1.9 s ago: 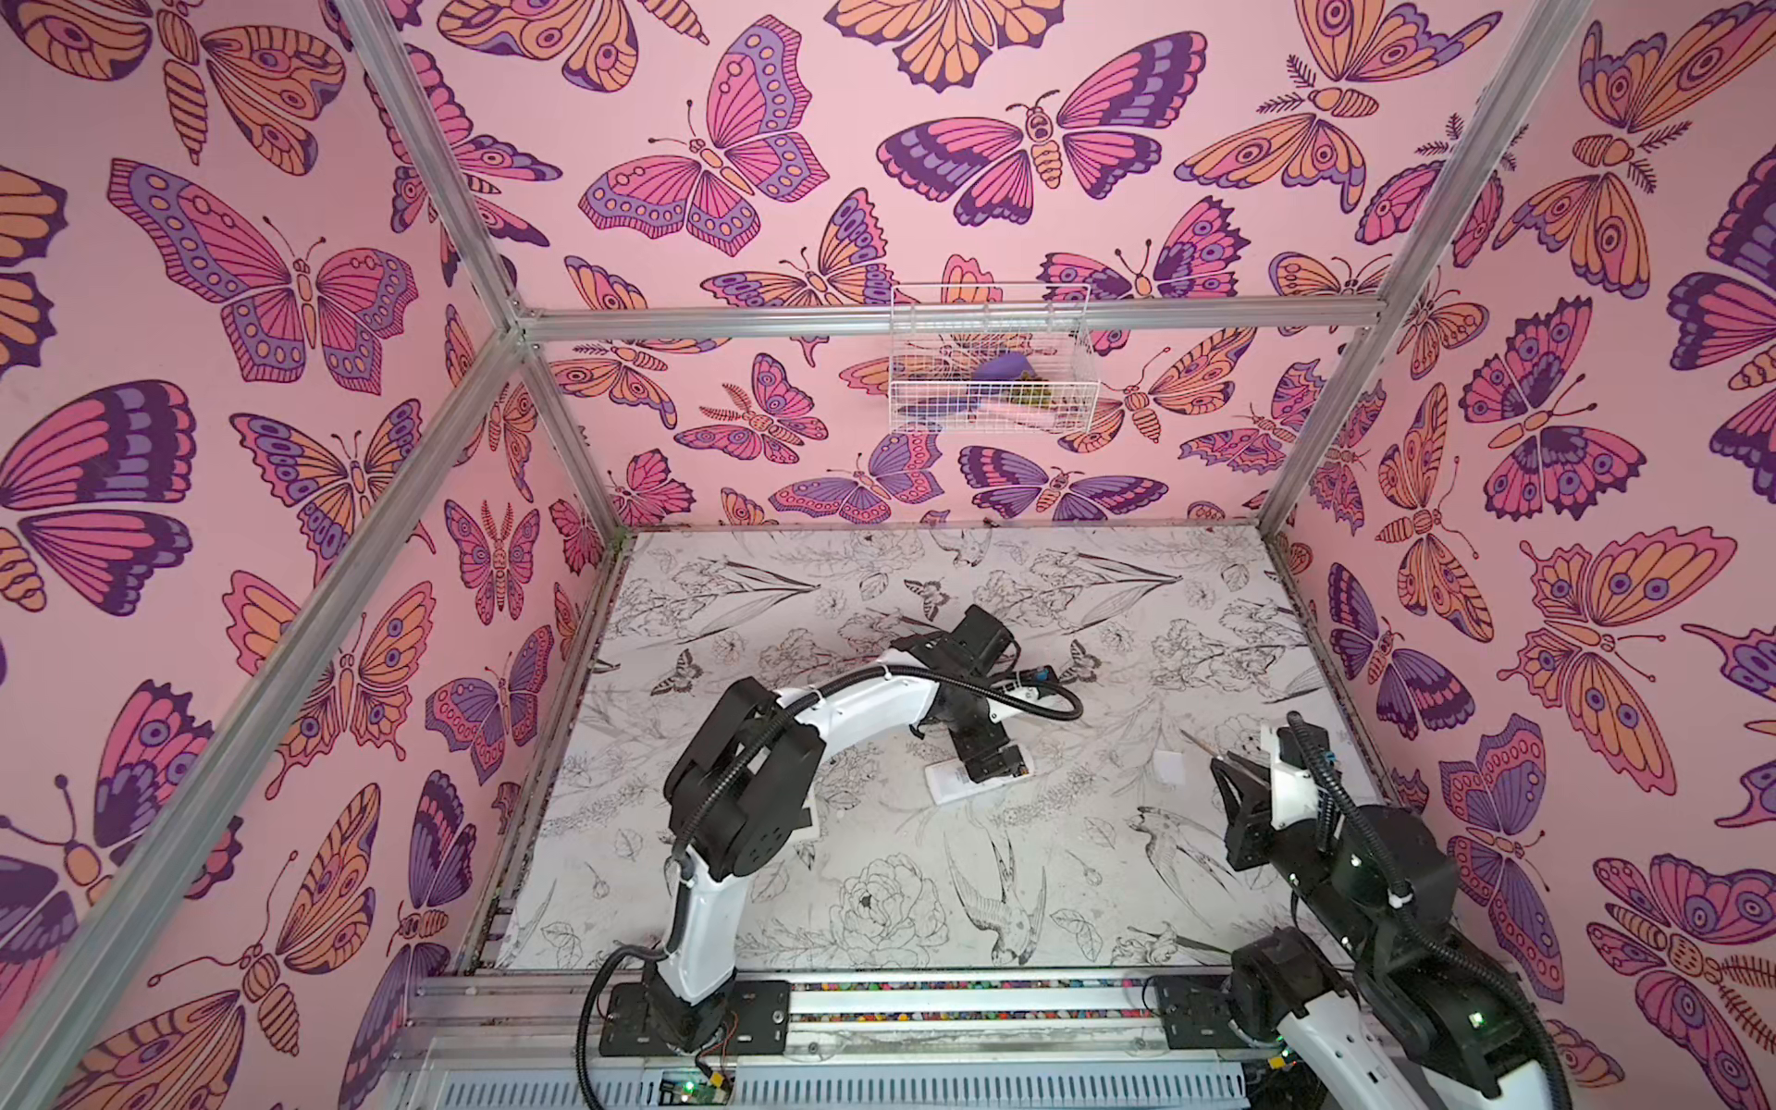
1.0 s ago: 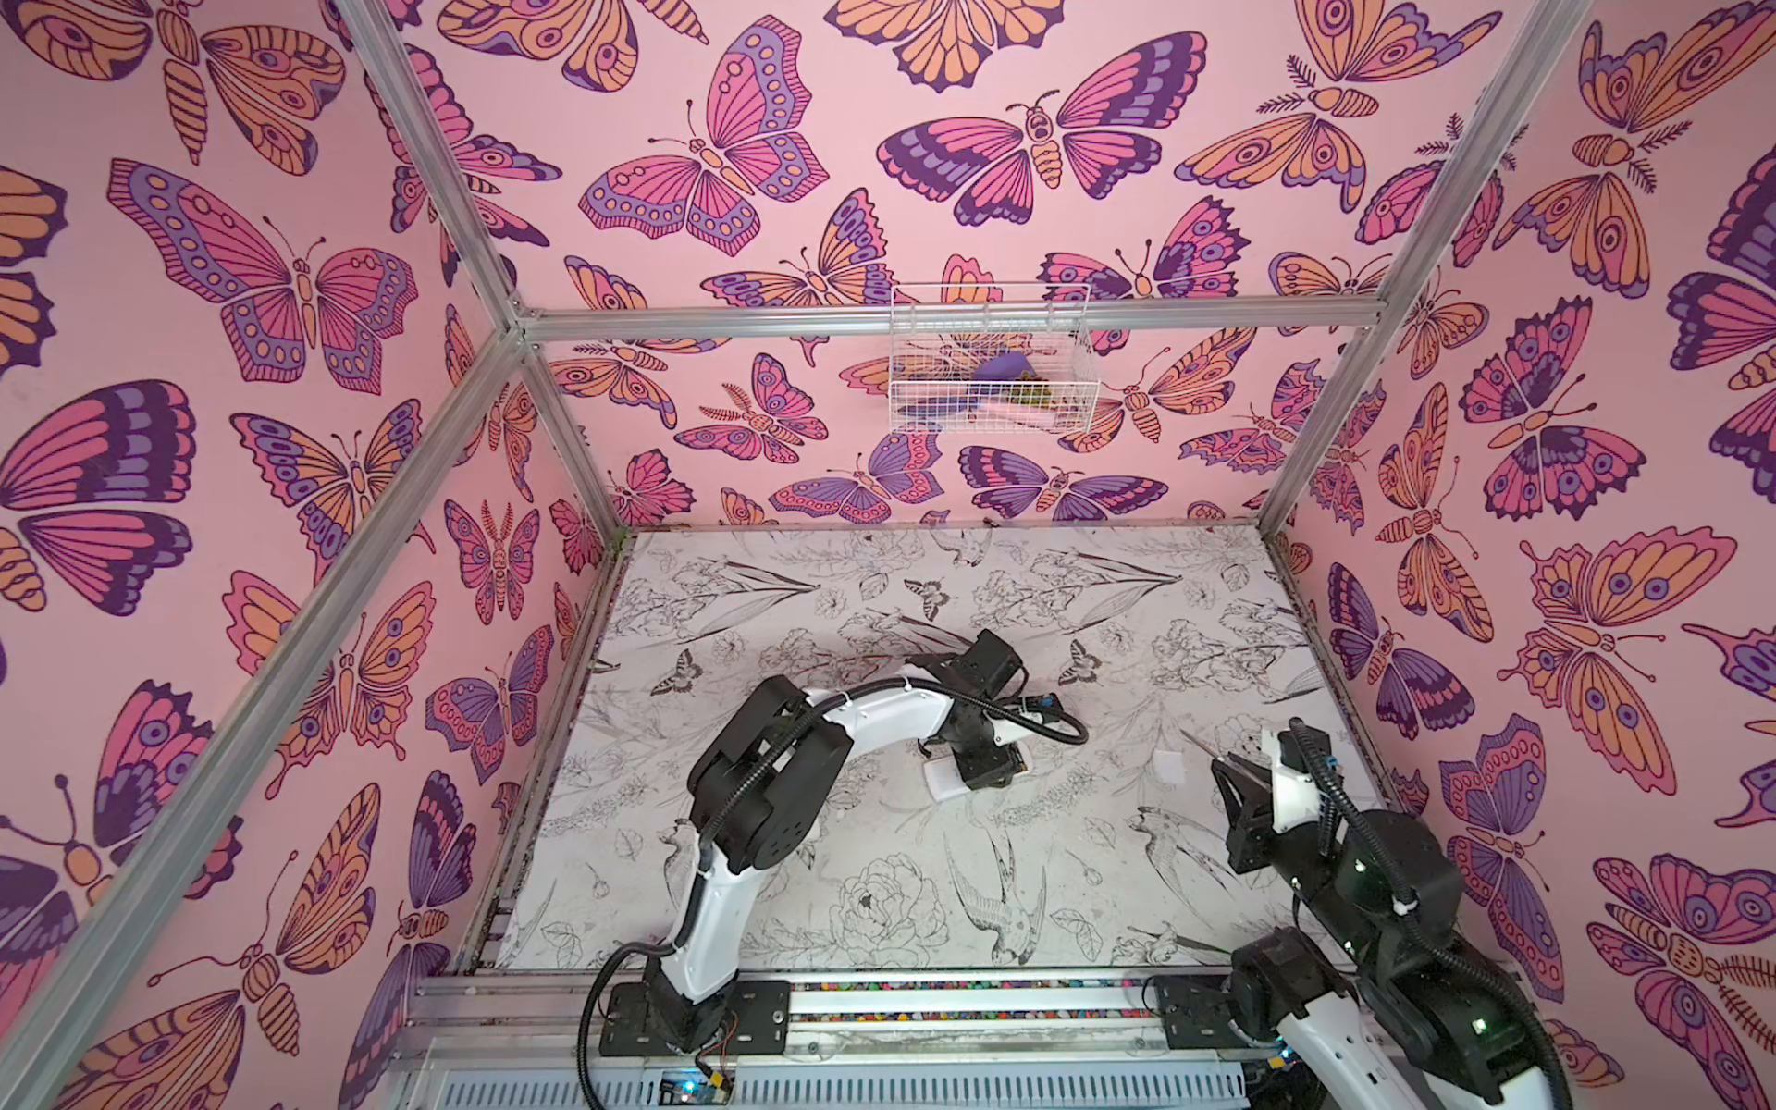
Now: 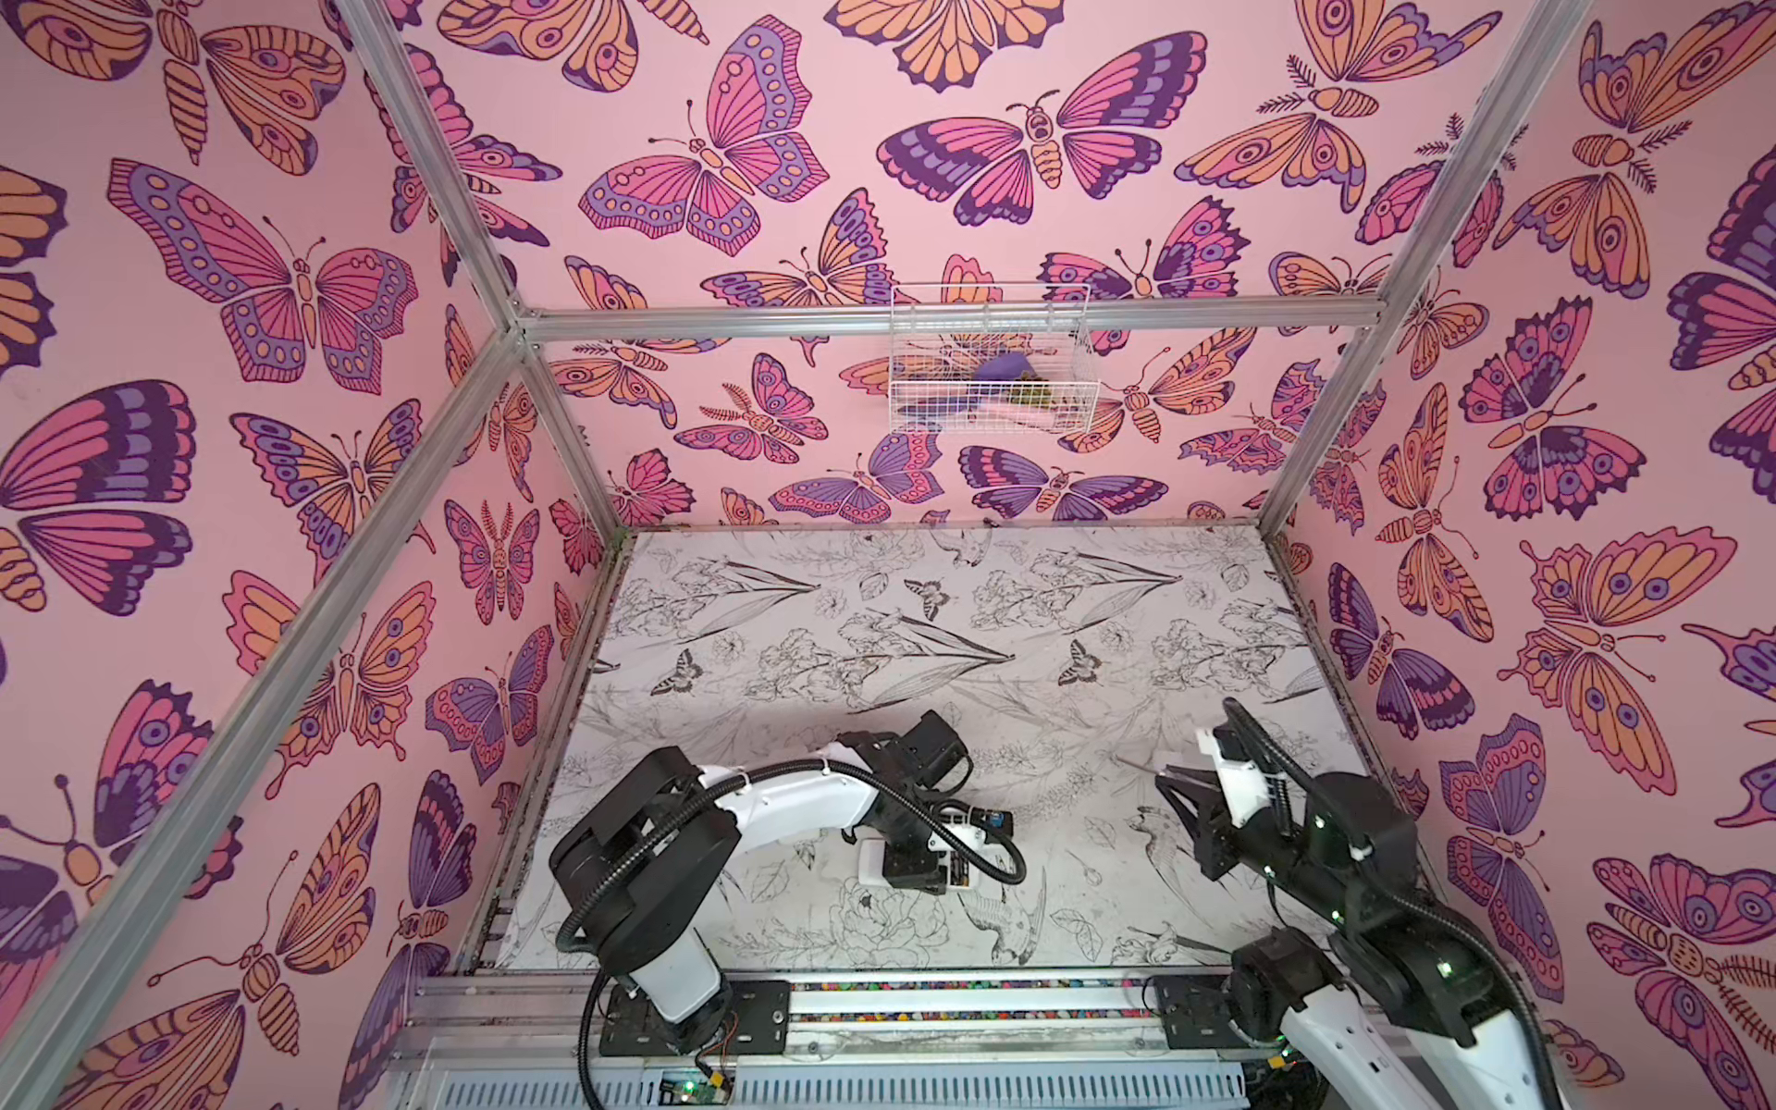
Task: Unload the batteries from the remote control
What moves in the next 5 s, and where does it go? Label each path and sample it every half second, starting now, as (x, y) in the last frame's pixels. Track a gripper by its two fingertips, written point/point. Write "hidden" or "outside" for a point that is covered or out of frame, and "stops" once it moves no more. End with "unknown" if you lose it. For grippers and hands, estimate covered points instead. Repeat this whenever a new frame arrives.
thin screwdriver: (1160, 774) (1092, 788) (1036, 808) (1005, 830) (992, 838) (990, 839) (985, 841) (982, 845) (979, 850) stops
robot's left gripper: (942, 849)/(940, 890) (936, 849)/(929, 904) (913, 854)/(905, 907) (913, 860)/(905, 902) stops
robot's right gripper: (1155, 779)/(1164, 773) (1081, 789)/(1086, 781) (1027, 813)/(1030, 804) (998, 838)/(1000, 829) (988, 845)/(991, 835) (985, 842)/(988, 833) (983, 846)/(985, 836) (982, 851)/(984, 841) (983, 855)/(985, 844) (984, 861)/(988, 849) (968, 856)/(974, 846)

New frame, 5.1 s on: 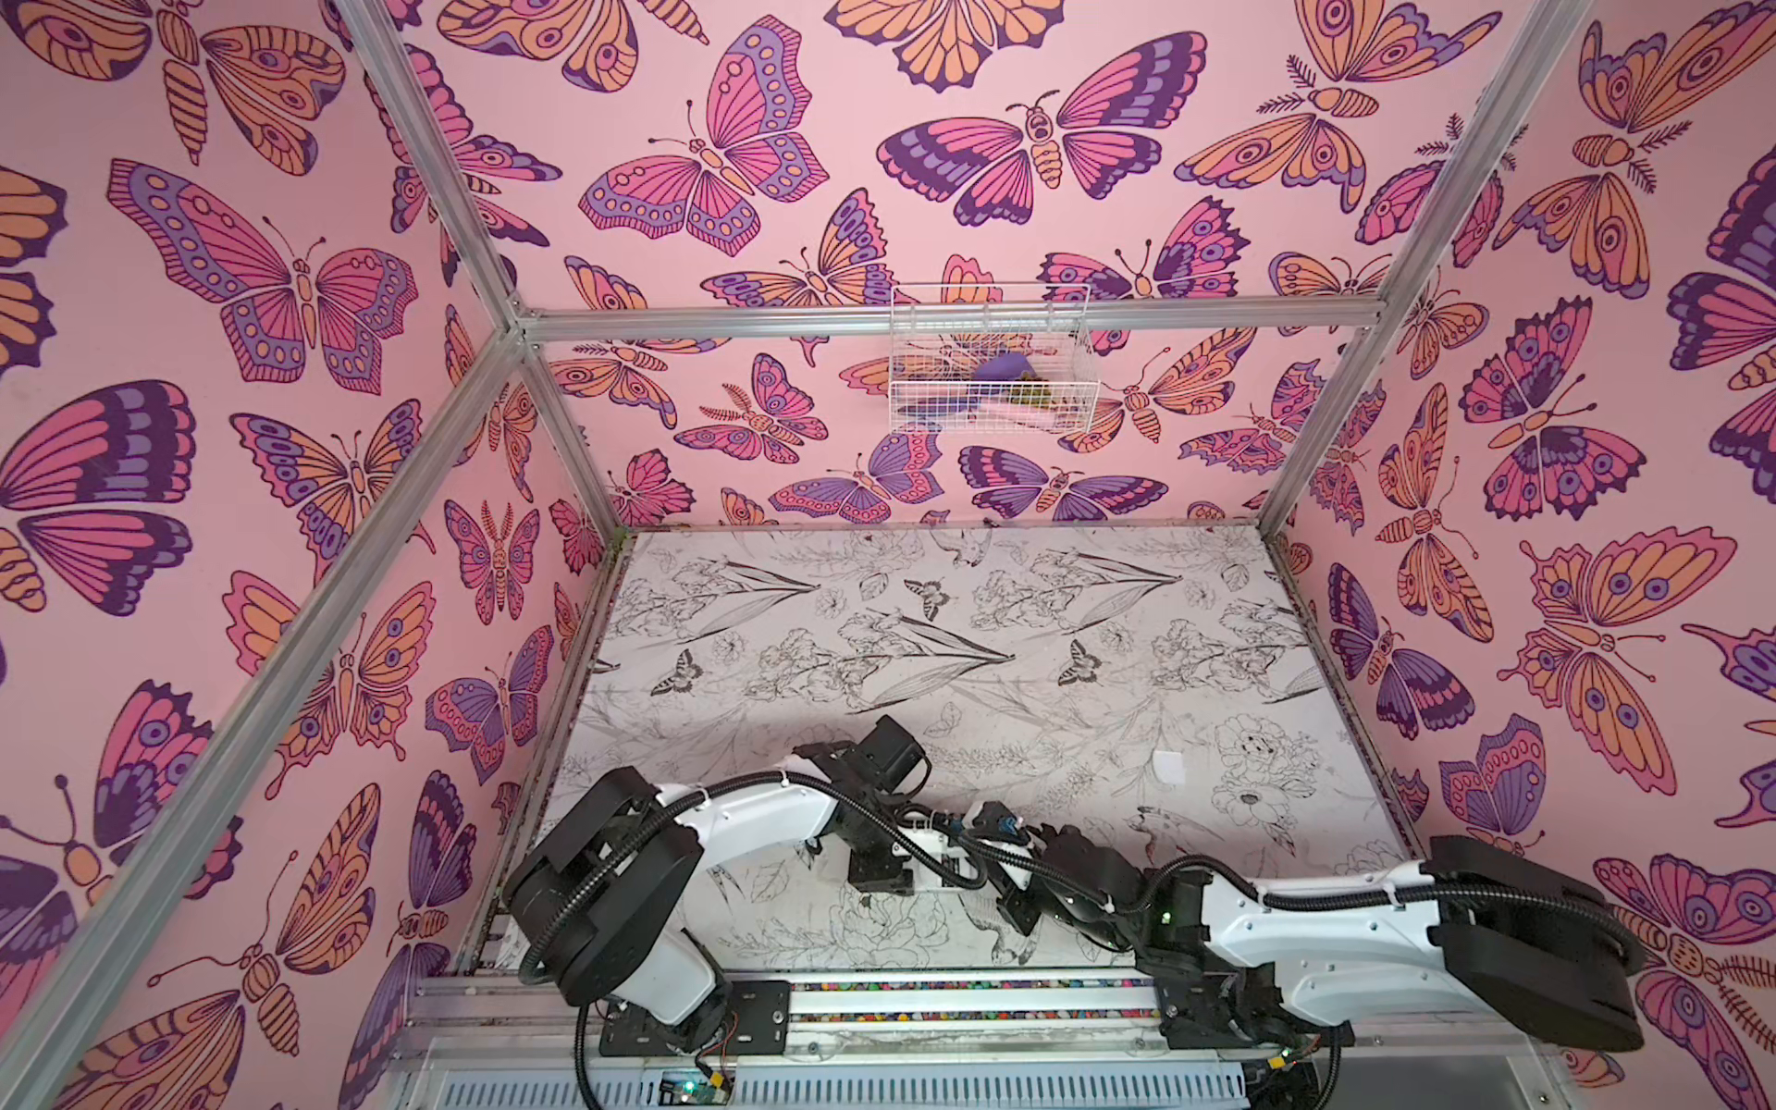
white remote control: (905, 863) (905, 863) (905, 863) (905, 863) (902, 860) (902, 860) (902, 860) (902, 860) (903, 842) (908, 751) (912, 670)
thin screwdriver: (974, 857) (977, 852) (980, 846) (974, 849) (974, 841) (977, 832) (980, 819) (983, 805) (992, 788) (1024, 763) (1045, 754)
robot's left gripper: (910, 851)/(908, 892) (911, 849)/(908, 891) (912, 849)/(908, 890) (909, 848)/(907, 890) (906, 846)/(905, 888) (908, 844)/(905, 886) (908, 843)/(905, 885) (908, 843)/(905, 885) (908, 841)/(905, 883) (914, 716)/(918, 756) (912, 650)/(912, 682)
robot's right gripper: (966, 855)/(973, 845) (976, 852)/(982, 843) (975, 843)/(982, 836) (966, 844)/(972, 835) (963, 828)/(969, 822) (970, 824)/(977, 818) (970, 823)/(976, 818) (971, 821)/(977, 816) (990, 783)/(997, 779) (1027, 758)/(1035, 756) (1043, 746)/(1052, 746)

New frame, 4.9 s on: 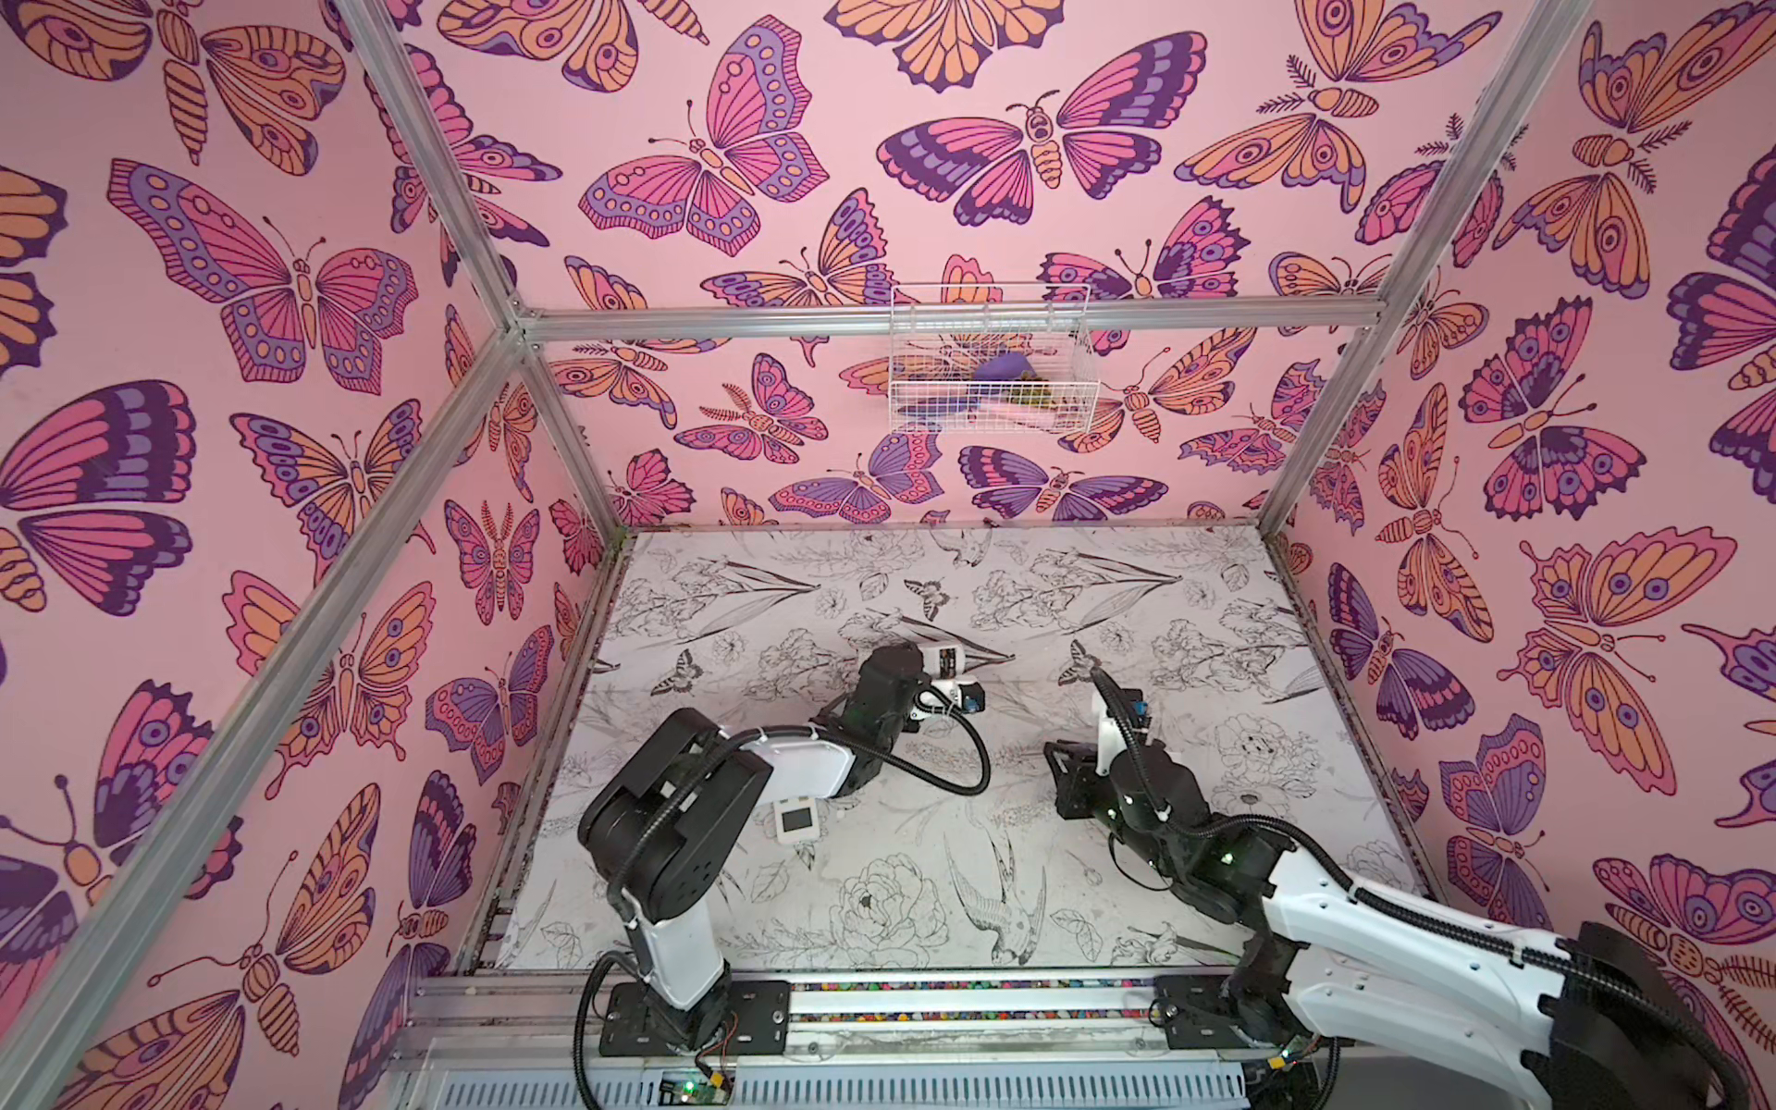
white remote control: (910, 669) (918, 673) (926, 663) (917, 647) (897, 674) (889, 744) (890, 785) stops
thin screwdriver: (1049, 752) (1031, 760) (1026, 760) (1021, 756) (1019, 746) (1023, 750) (1008, 770) (998, 781) (993, 785) (971, 780) (952, 771)
small dark battery: (949, 660) (953, 677) (960, 677) hidden hidden (980, 719) stops
small dark battery: (943, 660) (946, 677) hidden hidden hidden hidden hidden hidden hidden (919, 763) (919, 763)
robot's left gripper: (912, 646)/(913, 679) (921, 658)/(916, 683) (928, 660)/(918, 682) (921, 614)/(918, 641) (890, 625)/(904, 661) (878, 727)/(903, 758) (885, 770)/(913, 796) (885, 785)/(912, 809) (879, 779)/(916, 811) (860, 741)/(904, 772) (808, 709)/(863, 739)
robot's right gripper: (1046, 747)/(1055, 747) (1030, 755)/(1039, 755) (1029, 752)/(1038, 753) (1014, 748)/(1022, 748) (1013, 736)/(1021, 737) (1027, 744)/(1035, 745) (1012, 762)/(1021, 762) (996, 777)/(1004, 777) (993, 778)/(1001, 778) (970, 774)/(979, 774) (951, 765)/(960, 765)

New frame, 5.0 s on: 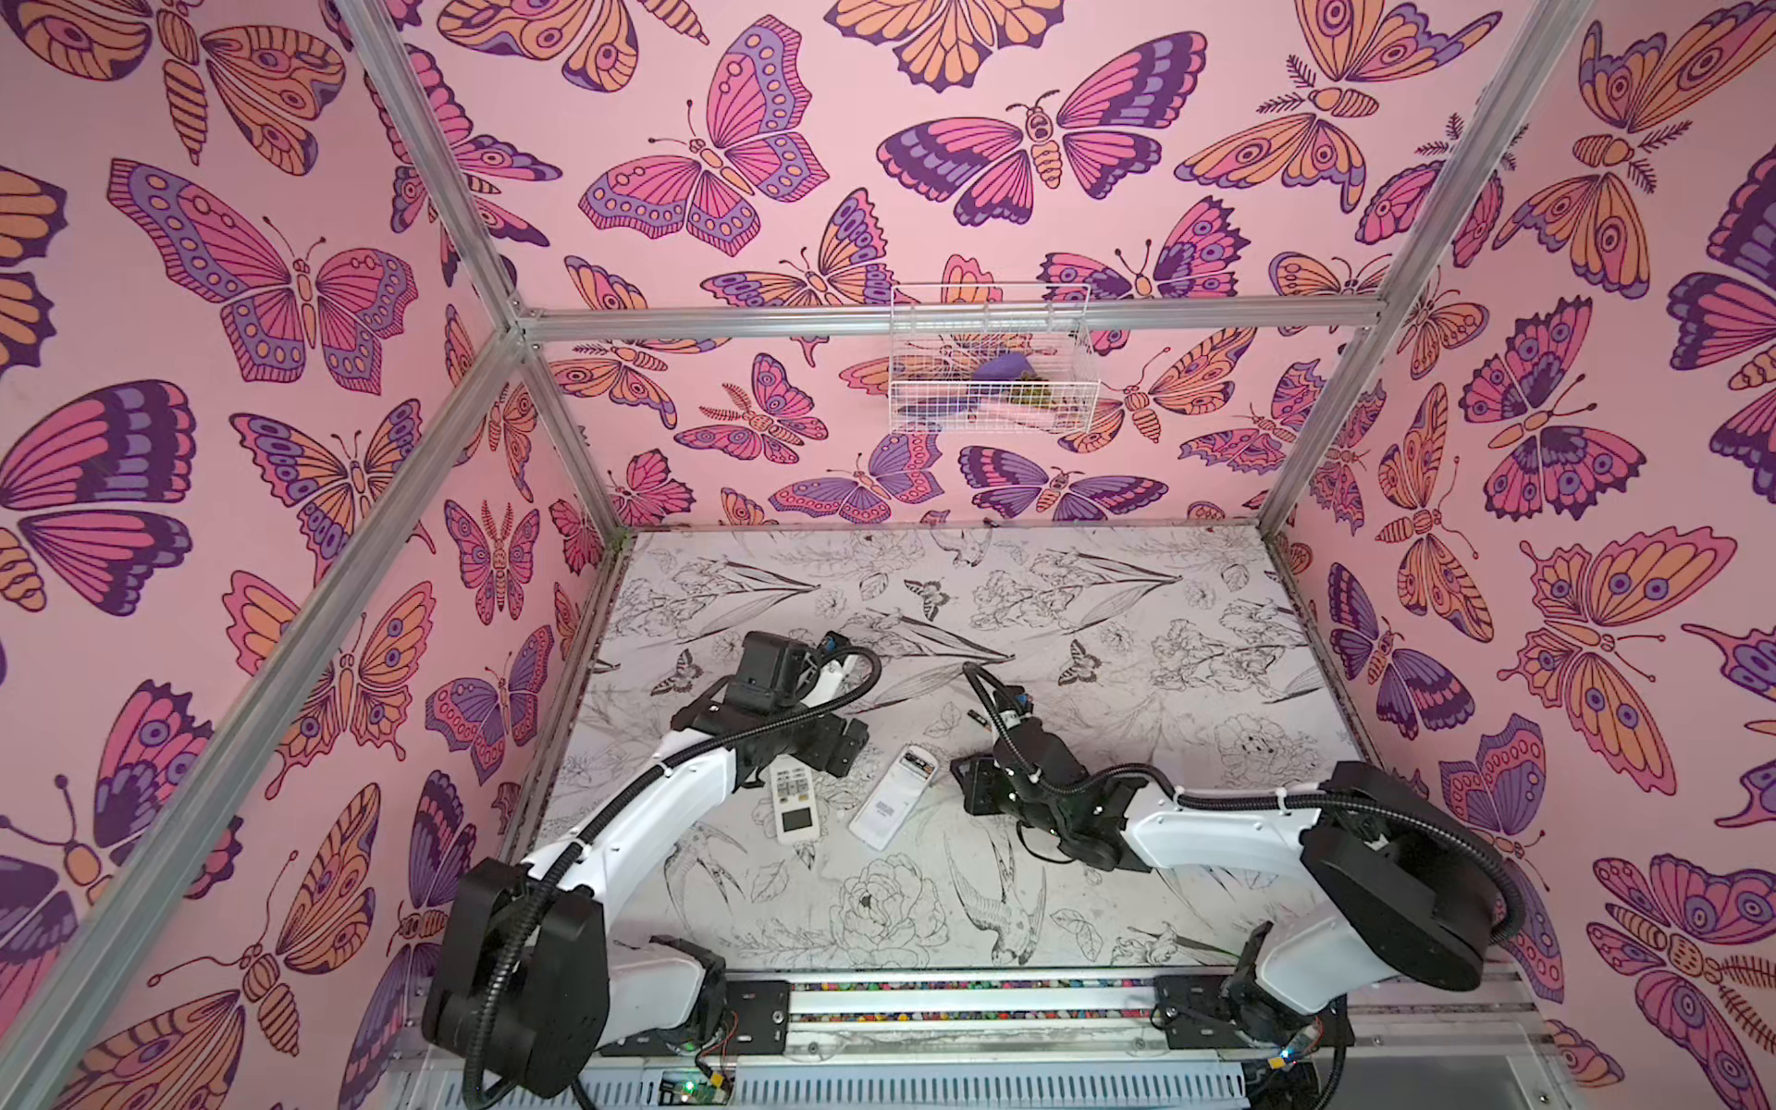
white remote control: (894, 796) (888, 796) (884, 800) (882, 802) (882, 802) (882, 802) (885, 805) (930, 813) (956, 819) (945, 819) (931, 819)
thin screwdriver: (952, 771) (910, 754) (884, 753) (913, 750) (985, 769) (1027, 783) (1046, 785) (1039, 791) (1032, 794) (1005, 797) (975, 803)
small dark battery: (919, 763) (873, 767) (846, 789) (841, 802) hidden hidden hidden hidden hidden hidden hidden
robot's left gripper: (808, 709)/(863, 739) (768, 696)/(828, 721) (778, 699)/(830, 737) (825, 720)/(842, 782) (849, 757)/(848, 821) (850, 776)/(844, 834) (857, 783)/(852, 822) (917, 777)/(913, 816) (927, 793)/(925, 841) (916, 800)/(913, 847) (906, 804)/(907, 843)
robot's right gripper: (951, 765)/(960, 765) (915, 740)/(924, 739) (878, 745)/(885, 744) (914, 742)/(921, 741) (984, 762)/(992, 761) (1027, 775)/(1035, 775) (1046, 778)/(1054, 778) (1042, 785)/(1050, 785) (1032, 786)/(1040, 786) (1007, 791)/(1015, 792) (965, 794)/(973, 795)

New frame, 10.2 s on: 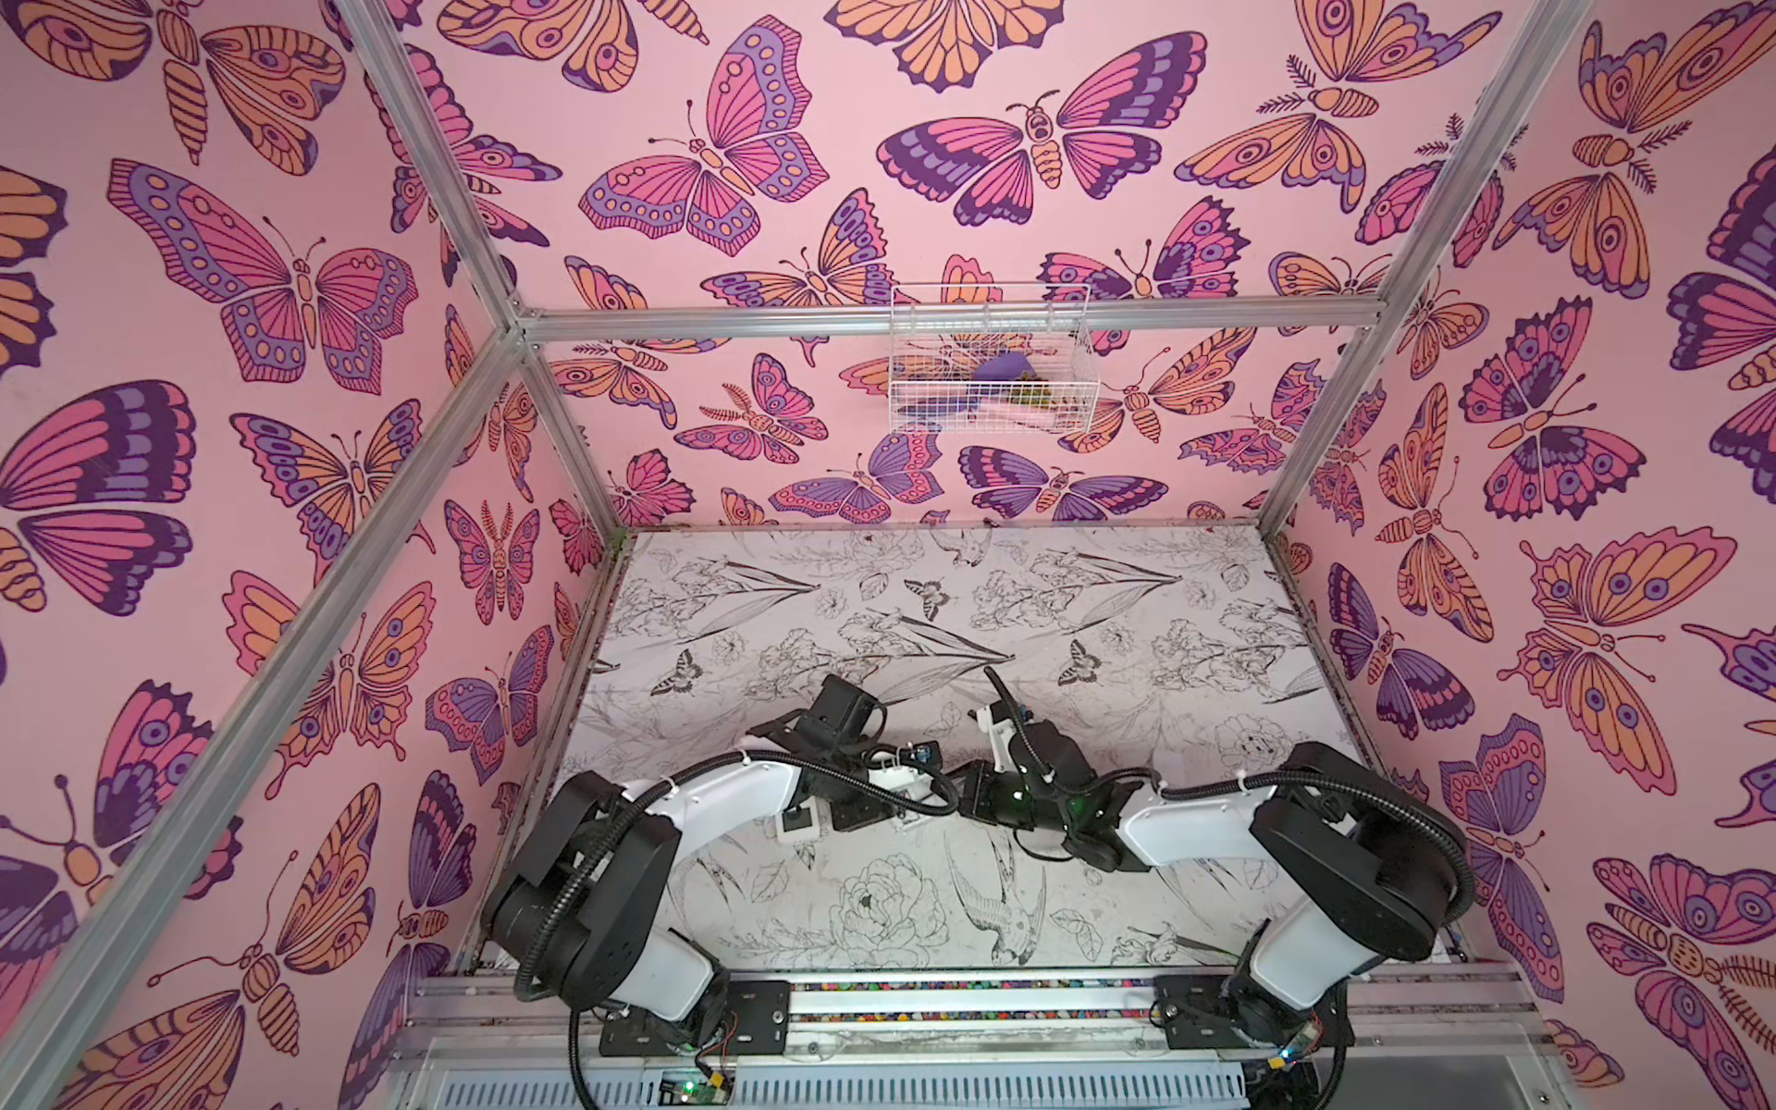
thin screwdriver: (938, 785) (938, 777) (939, 773) (955, 768) (1014, 769) (1076, 785) (1094, 791) (1102, 795) (1092, 786) (1071, 769) (1050, 753)
robot's left gripper: (884, 778)/(891, 814) (884, 782)/(891, 820) (884, 787)/(888, 806) (879, 783)/(881, 790) (908, 730)/(910, 736) (951, 736)/(952, 742) (967, 737)/(967, 743) (971, 727)/(971, 746) (965, 675)/(972, 718) (895, 710)/(914, 760) (880, 730)/(902, 789)
robot's right gripper: (932, 786)/(939, 788) (927, 778)/(933, 780) (924, 776)/(930, 778) (938, 766)/(944, 768) (1022, 764)/(1029, 766) (1084, 781)/(1091, 784) (1095, 794)/(1102, 799) (1098, 793)/(1105, 798) (1093, 780)/(1101, 787) (1091, 770)/(1109, 784) (1072, 751)/(1096, 768)

